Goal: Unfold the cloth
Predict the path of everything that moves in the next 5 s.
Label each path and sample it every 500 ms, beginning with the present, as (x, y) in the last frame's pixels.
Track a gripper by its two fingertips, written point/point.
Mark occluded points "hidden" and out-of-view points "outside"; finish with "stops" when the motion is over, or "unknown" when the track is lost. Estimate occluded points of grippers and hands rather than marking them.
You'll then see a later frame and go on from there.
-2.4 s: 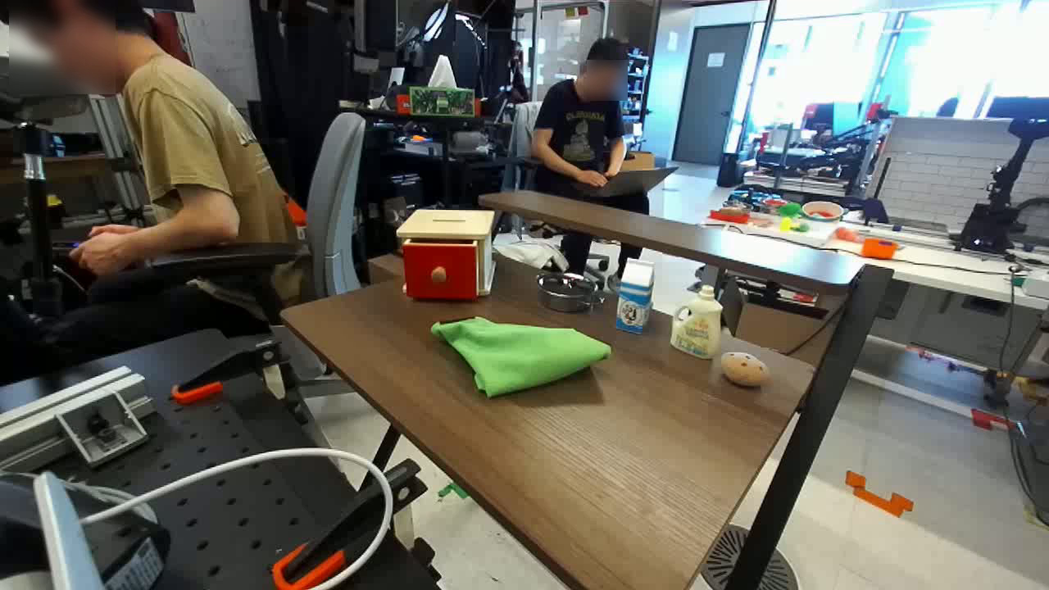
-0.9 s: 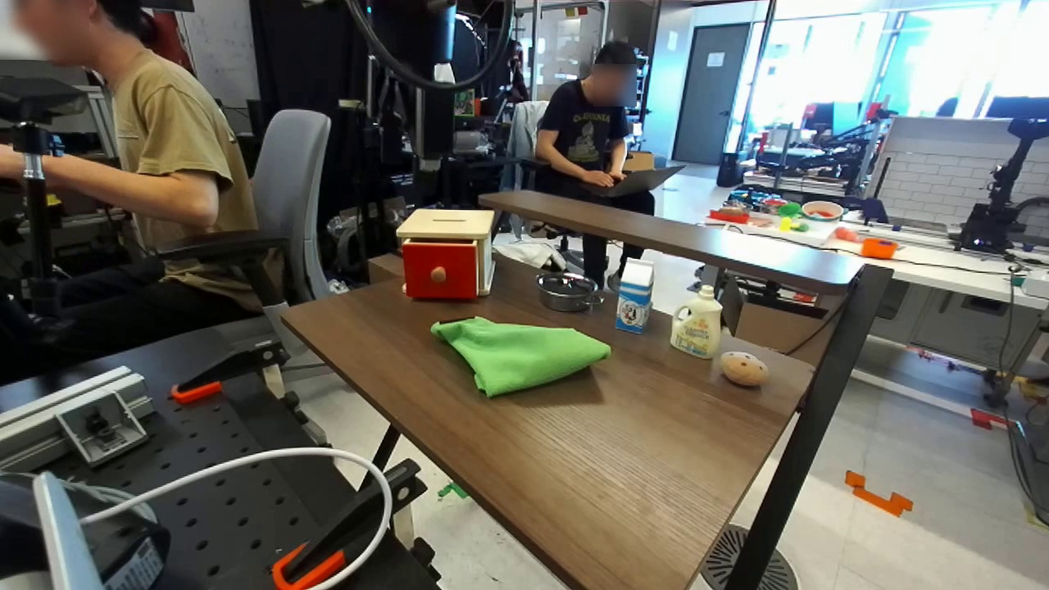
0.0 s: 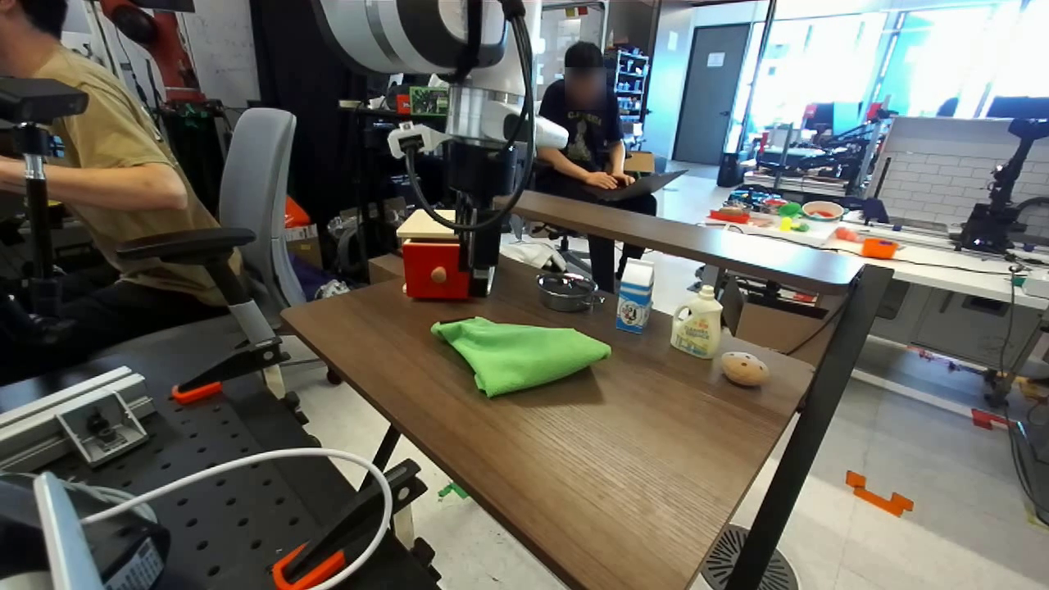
green cloth: (520, 354) (520, 354) (520, 354) (521, 350) (523, 346) (525, 343) (527, 347) (529, 356) (530, 372) (532, 396) (534, 420)
gripper: (477, 295)/(466, 273) (481, 313)/(472, 291) (477, 326)/(470, 306) (474, 334)/(471, 321) (487, 321)/(487, 320) (507, 295)/(507, 294) (510, 302)/(510, 301) (513, 333)/(513, 332) (514, 374)/(514, 373) (532, 423)/(532, 421) (533, 480)/(530, 446)

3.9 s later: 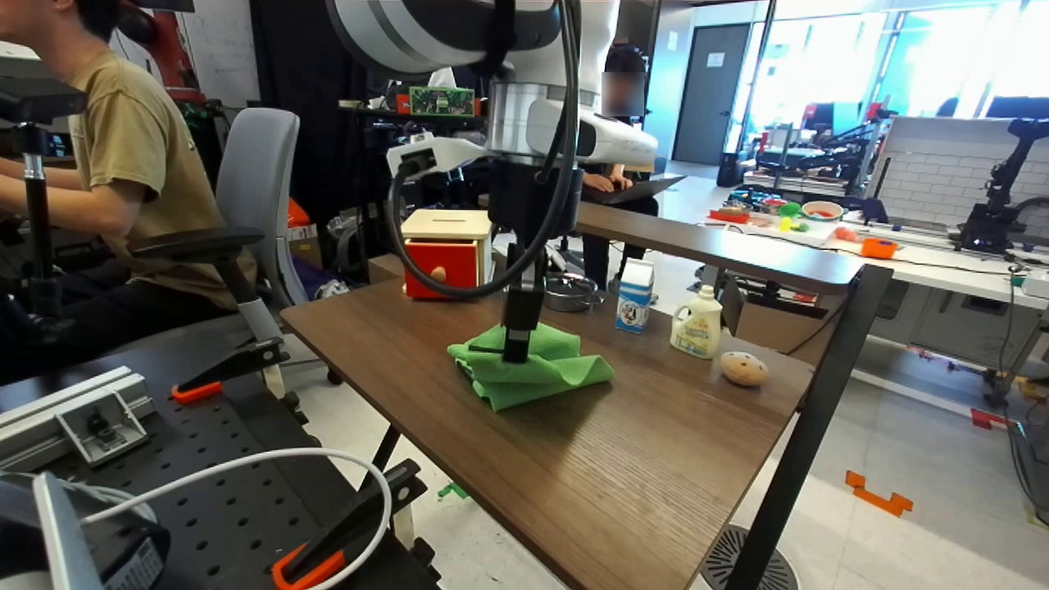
green cloth: (529, 365) (532, 389) (534, 414) (536, 436) (536, 436) (536, 436) (536, 436) (536, 436) (538, 435) (547, 431) (561, 424)
gripper: (515, 360)/(515, 359) (528, 412)/(528, 410) (529, 466)/(528, 443) (575, 464)/(555, 406) (552, 349)/(532, 304) (522, 359)/(499, 317) (545, 355)/(517, 319) (570, 358)/(539, 330) (576, 387)/(546, 361) (571, 392)/(554, 378) (584, 372)/(583, 371)

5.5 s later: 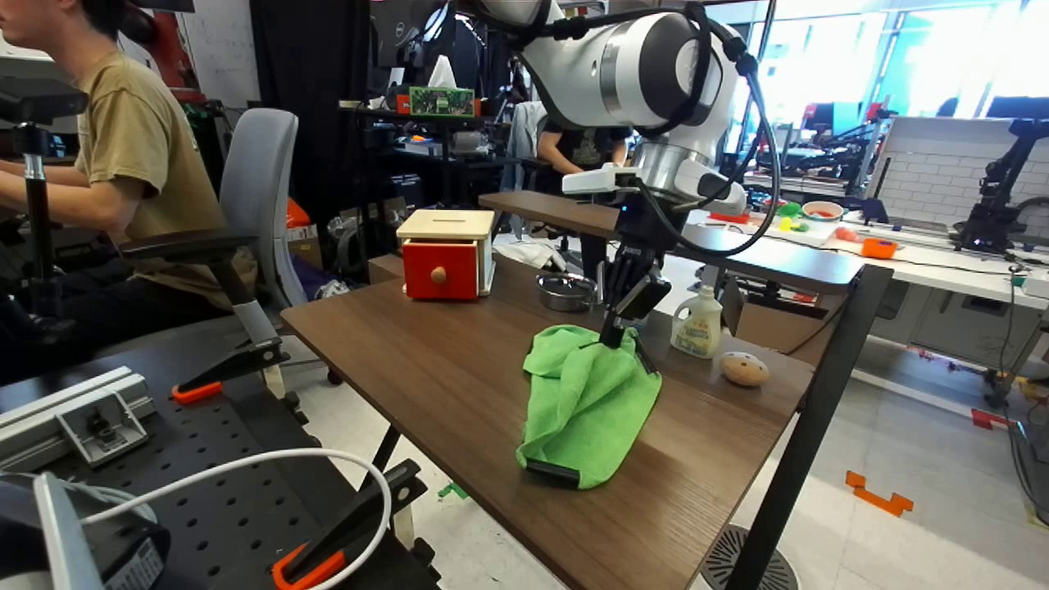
green cloth: (587, 403) (607, 377) (606, 380) (605, 382) (605, 382) (605, 382) (605, 382) (605, 382) (611, 374) (617, 365) (612, 364)
gripper: (610, 347)/(608, 346) (618, 317)/(616, 316) (620, 320)/(612, 317) (616, 326)/(611, 324) (619, 330)/(605, 324) (625, 330)/(598, 319) (621, 350)/(596, 337) (617, 363)/(600, 352) (613, 360)/(610, 359) (617, 323)/(616, 323) (571, 327)/(570, 327)

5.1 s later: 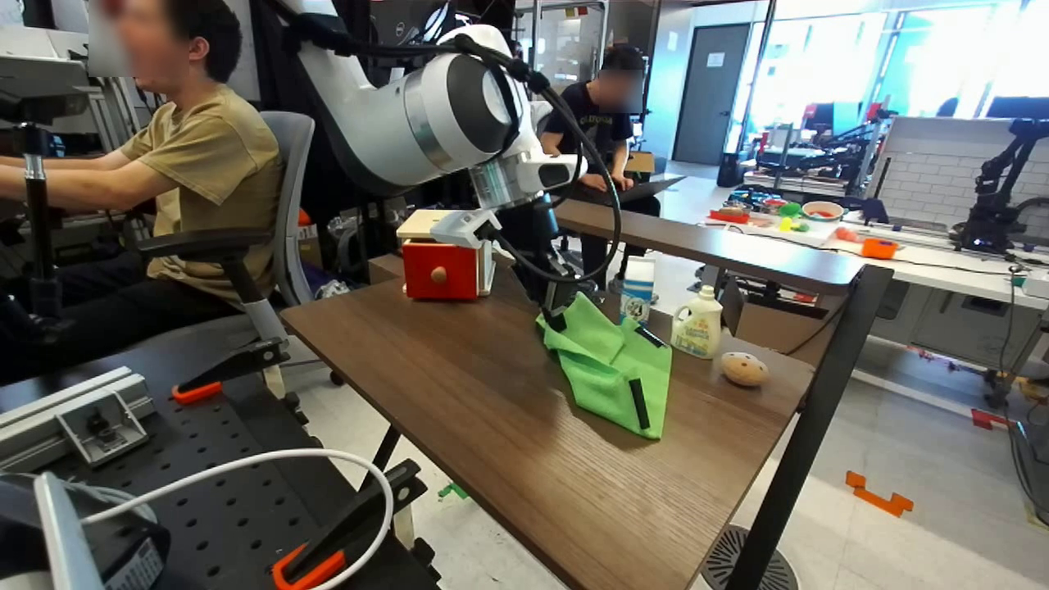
green cloth: (608, 364) (577, 355) (557, 351) (545, 366) (529, 378) (521, 382) stops
gripper: (559, 329)/(558, 329) (520, 306)/(519, 306) (479, 307)/(478, 306) (448, 338)/(447, 338) (457, 370)/(437, 375) (464, 354)/(387, 370) (470, 323)/(391, 312) (512, 311)/(451, 288) (527, 337)/(475, 311) (522, 342)/(474, 316) (492, 316)/(446, 293)

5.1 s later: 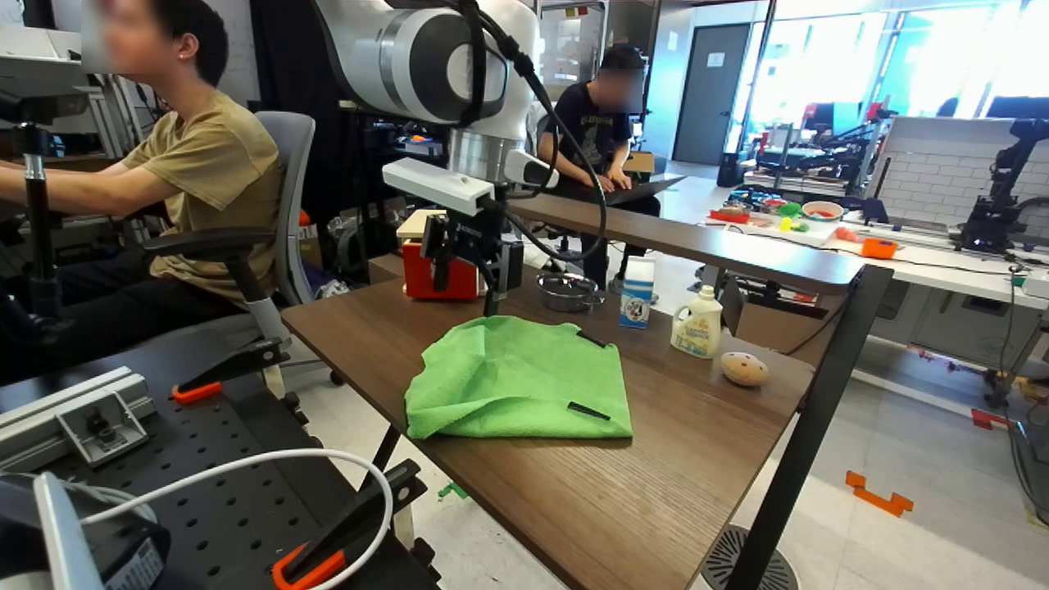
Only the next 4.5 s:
green cloth: (521, 382) (521, 382) (521, 382) (520, 382) (517, 382) (513, 382) (495, 374) (476, 366) (467, 362) (467, 362)
gripper: (488, 314)/(442, 292) (466, 320)/(425, 301) (456, 335)/(426, 320) (451, 343)/(432, 333) (444, 347)/(436, 343) (438, 342)/(437, 341) (423, 320)/(422, 320) (425, 296)/(424, 295) (446, 294)/(424, 281) (471, 281)/(431, 256)

